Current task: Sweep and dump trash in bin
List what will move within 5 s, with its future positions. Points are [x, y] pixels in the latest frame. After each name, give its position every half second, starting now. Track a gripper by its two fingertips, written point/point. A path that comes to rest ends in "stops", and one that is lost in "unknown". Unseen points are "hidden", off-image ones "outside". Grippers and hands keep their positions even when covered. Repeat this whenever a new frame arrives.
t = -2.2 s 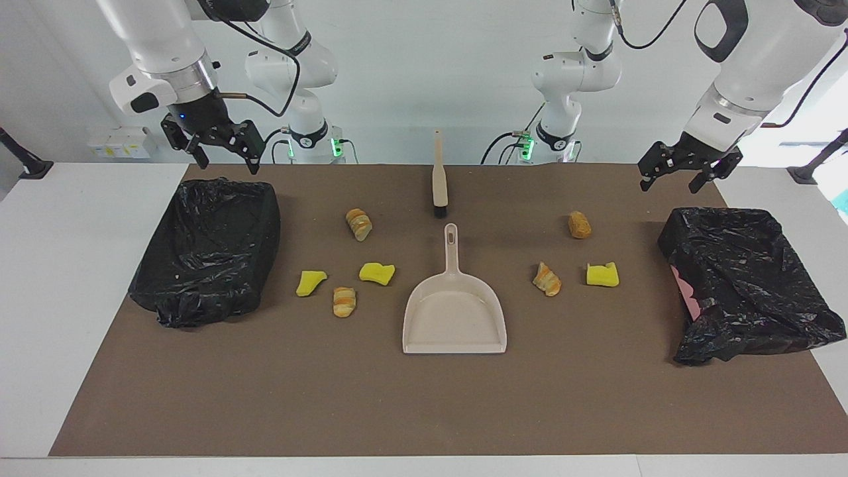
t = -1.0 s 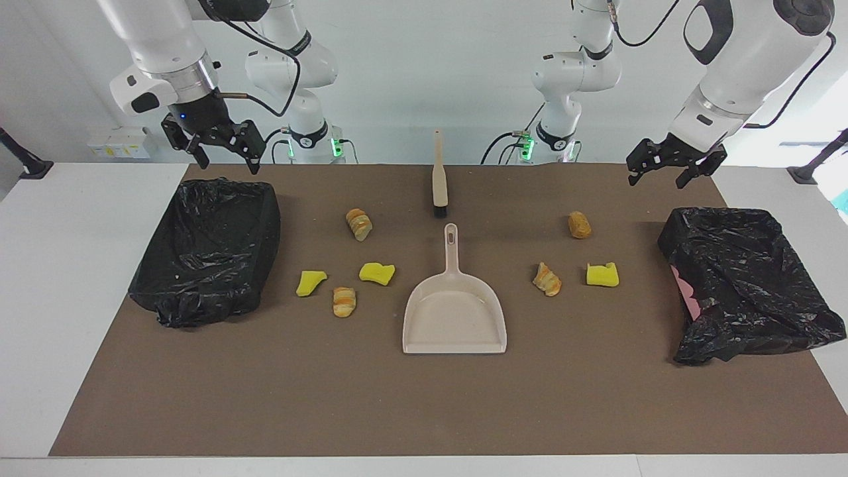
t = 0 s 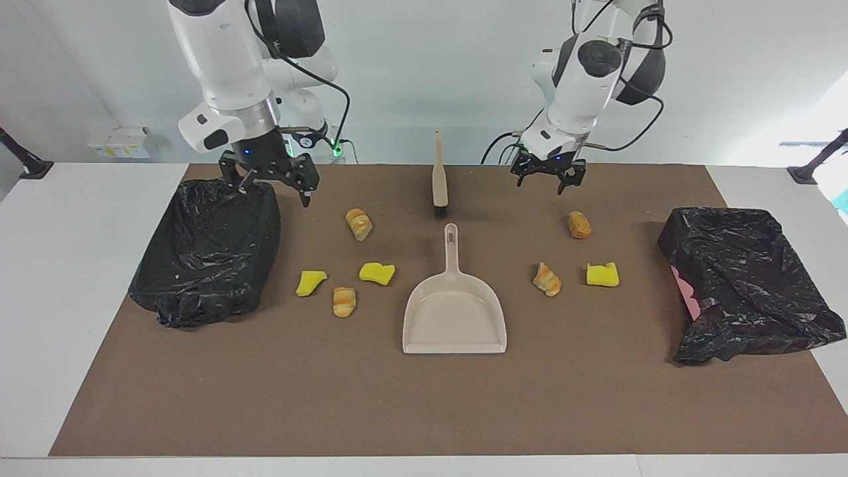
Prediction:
beige dustpan: [453, 307] [453, 307] [453, 307] [453, 307] [453, 307] [453, 307] [452, 307] [456, 298] [452, 285] [441, 273] [437, 265]
beige hand brush: [440, 178] [440, 178] hidden hidden hidden hidden hidden hidden hidden [471, 188] [524, 208]
robot's left gripper: [521, 185]/[558, 192] [461, 172]/[494, 177] [430, 152]/[460, 157] [423, 154]/[453, 158] [424, 164]/[448, 167] [424, 163]/[448, 165] [425, 161]/[448, 163] [425, 159]/[447, 161] [431, 159]/[440, 159] [456, 161]/[464, 159] [505, 191]/[513, 188]
robot's right gripper: [258, 201]/[305, 204] [343, 229]/[387, 231] [413, 240]/[452, 243] [439, 252]/[475, 254] [436, 255]/[471, 257] [439, 260]/[461, 261] [441, 261]/[454, 262] [426, 250]/[438, 247] [411, 250]/[419, 242] [393, 259]/[397, 249] [390, 263]/[390, 252]

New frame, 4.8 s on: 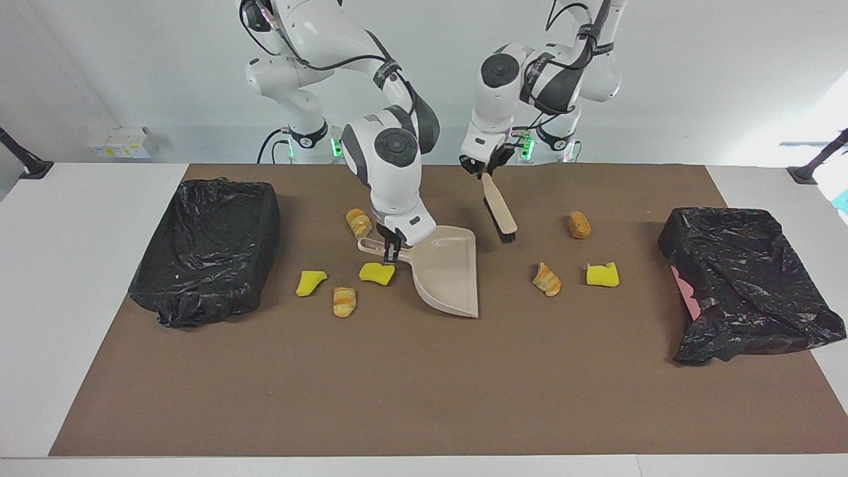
beige hand brush: [496, 201] [557, 216] [574, 207] [582, 206] [551, 231] [548, 244] [595, 249] [618, 254] [572, 260] [518, 253] [473, 243]
brown bread roll: [579, 224] [579, 224] [579, 224] [577, 229] [549, 257] [527, 273] [527, 273] [527, 273] [517, 272] [482, 260] [448, 243]
striped croissant: [546, 278] [546, 278] [546, 278] [546, 278] [545, 282] [542, 294] [542, 294] [542, 294] [528, 295] [483, 294] [446, 288]
yellow sponge piece: [603, 274] [603, 274] [603, 274] [603, 274] [601, 275] [592, 280] [592, 280] [590, 280] [553, 287] [493, 273] [434, 256]
robot's left gripper: [478, 177]/[487, 175] [535, 201]/[543, 196] [566, 193]/[571, 185] [557, 200]/[561, 193] [521, 227]/[527, 222] [524, 228]/[532, 224] [587, 231]/[596, 228] [603, 230]/[613, 229] [566, 238]/[576, 239] [518, 227]/[527, 229] [461, 216]/[470, 218]

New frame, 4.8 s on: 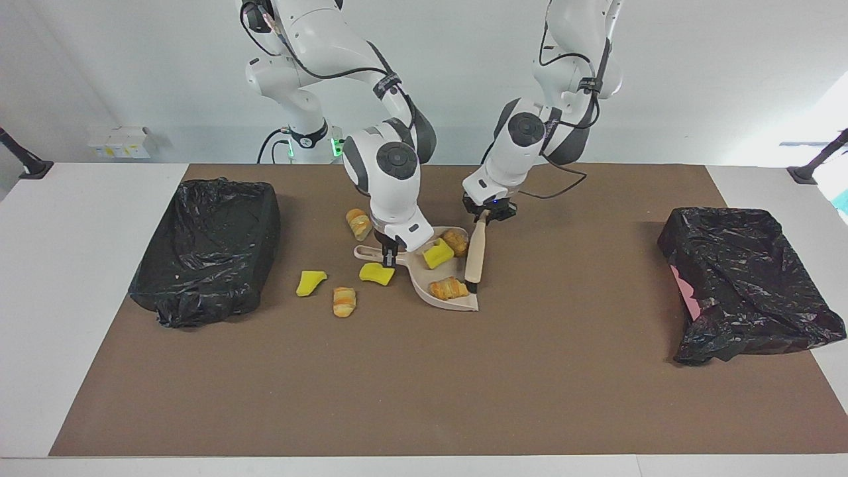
beige dustpan: [436, 265] [436, 265] [436, 267] [423, 275] [374, 268] [293, 239] [219, 214] [175, 204] [176, 209] [172, 212] [168, 211]
beige hand brush: [477, 244] [465, 240] [495, 235] [497, 223] [476, 210] [466, 207] stops
brown bread roll: [453, 241] [437, 248] [436, 249] [426, 255] [382, 247] [305, 218] [234, 194] [193, 188] [199, 194] [219, 199] [236, 199]
striped croissant: [448, 288] [443, 289] [443, 290] [428, 298] [378, 293] [297, 265] [224, 239] [184, 227] [196, 234] [218, 239] [228, 243]
yellow sponge piece: [439, 253] [424, 262] [424, 264] [412, 270] [363, 262] [283, 234] [210, 210] [168, 202] [177, 209] [185, 213] [193, 218]
robot's left gripper: [477, 222]/[486, 224] [459, 217]/[468, 218] [496, 219]/[505, 218] [485, 202]/[494, 201] [463, 187]/[472, 186] [454, 185]/[463, 185] [459, 197]/[489, 192] [500, 226]/[532, 220] [564, 232]/[599, 228] [621, 213]/[660, 214] [642, 194]/[686, 196]
robot's right gripper: [389, 266]/[389, 255] [389, 266]/[389, 255] [389, 266]/[389, 255] [380, 270]/[382, 259] [328, 259]/[332, 247] [232, 232]/[237, 220] [155, 205]/[161, 193] [109, 195]/[114, 185] [114, 203]/[116, 192] stops

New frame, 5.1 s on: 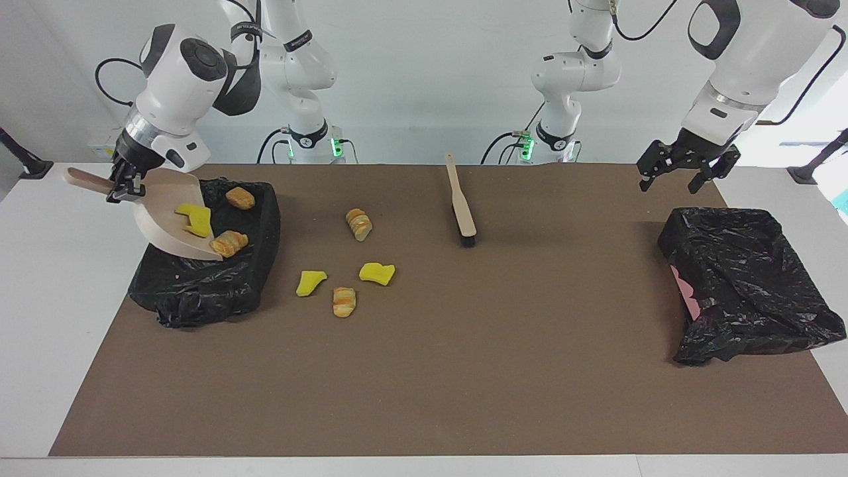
beige dustpan: [167, 211] [154, 200] [157, 204] [165, 205] [161, 200] [186, 211] [262, 237] [350, 273] [418, 296] [469, 305] [470, 311]
striped croissant: [229, 244] [237, 263] stops
yellow sponge piece: [195, 219] [184, 211] [190, 216] [206, 231] [211, 250] stops
robot's left gripper: [646, 188]/[691, 190] [647, 184]/[693, 185] [647, 170]/[692, 171] stops
robot's right gripper: [112, 200]/[111, 188] [97, 184]/[96, 171] [97, 179]/[98, 166] [125, 178]/[129, 167] [112, 166]/[117, 154] [124, 170]/[130, 159] [203, 199]/[211, 190] [313, 233]/[324, 226] [398, 241]/[410, 237] [447, 251]/[460, 249] [462, 257]/[474, 258]

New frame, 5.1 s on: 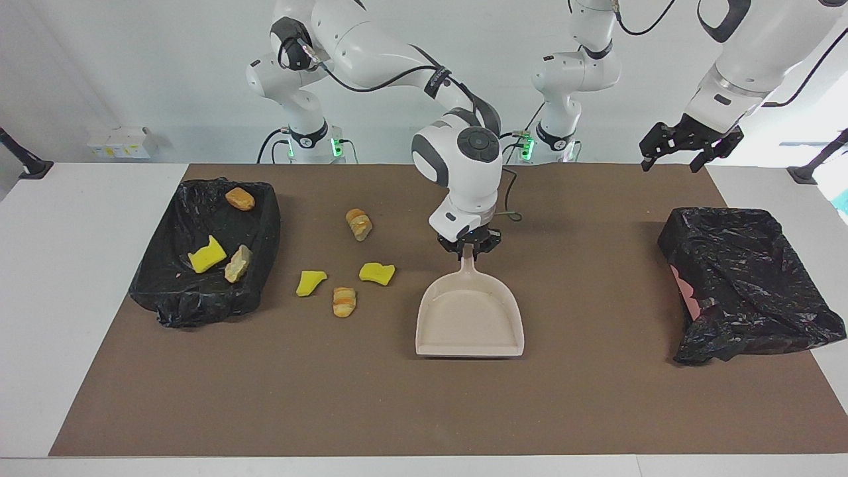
beige dustpan: [469, 311] [469, 313] [469, 312] [469, 311] [469, 311] [469, 311] [469, 311] [469, 311] [473, 311] [501, 318] [529, 296]
beige hand brush: hidden hidden hidden hidden [461, 204] [461, 204] [461, 204] [461, 204] [455, 194] [417, 184] [373, 179]
robot's left gripper: [647, 168]/[693, 168] [647, 168]/[692, 169] [644, 171]/[689, 172] [625, 191]/[670, 194] [582, 220]/[625, 223] [519, 248]/[559, 249] [460, 258]/[497, 258] [447, 262]/[481, 261] [460, 260]/[471, 260] [481, 263]/[493, 262] [528, 240]/[542, 242]
robot's right gripper: [460, 258]/[473, 259] [458, 263]/[471, 262] [455, 259]/[474, 258] [446, 254]/[481, 251] [430, 194]/[468, 190] [433, 165]/[465, 158] [435, 176]/[465, 169] [443, 178]/[459, 174] [446, 171]/[454, 170] [417, 151]/[426, 152] [388, 148]/[396, 152]

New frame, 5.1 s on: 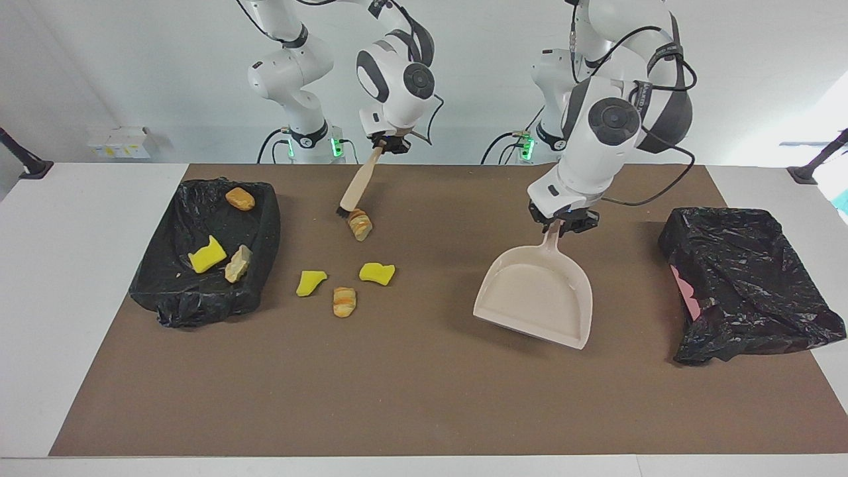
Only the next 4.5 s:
beige dustpan: [537, 289] [531, 265] [512, 251] [485, 251] [474, 254] [469, 255] stops
beige hand brush: [362, 178] [352, 182] [366, 204] [377, 229] [376, 249] [395, 246] [429, 231] [417, 247] [356, 270] [303, 272]
ridged golden pastry: [359, 224] [362, 226] [377, 238] [395, 251] [398, 256] [419, 247] [451, 239] [462, 242] stops
yellow sponge piece: [376, 273] [376, 273] [377, 273] [380, 277] [391, 286] [417, 278] [456, 265] [464, 269] [461, 273] [459, 274]
robot's left gripper: [545, 231]/[558, 235] [569, 216]/[579, 225] [562, 224]/[568, 235] [527, 228]/[531, 238] [517, 231]/[521, 241] stops
robot's right gripper: [377, 147]/[384, 152] [365, 150]/[373, 155] [376, 177]/[385, 180] [383, 204]/[392, 207] [367, 218]/[377, 219] [375, 217]/[384, 216] [419, 196]/[428, 193] [409, 211]/[419, 209] [352, 234]/[363, 234] [303, 230]/[313, 233]

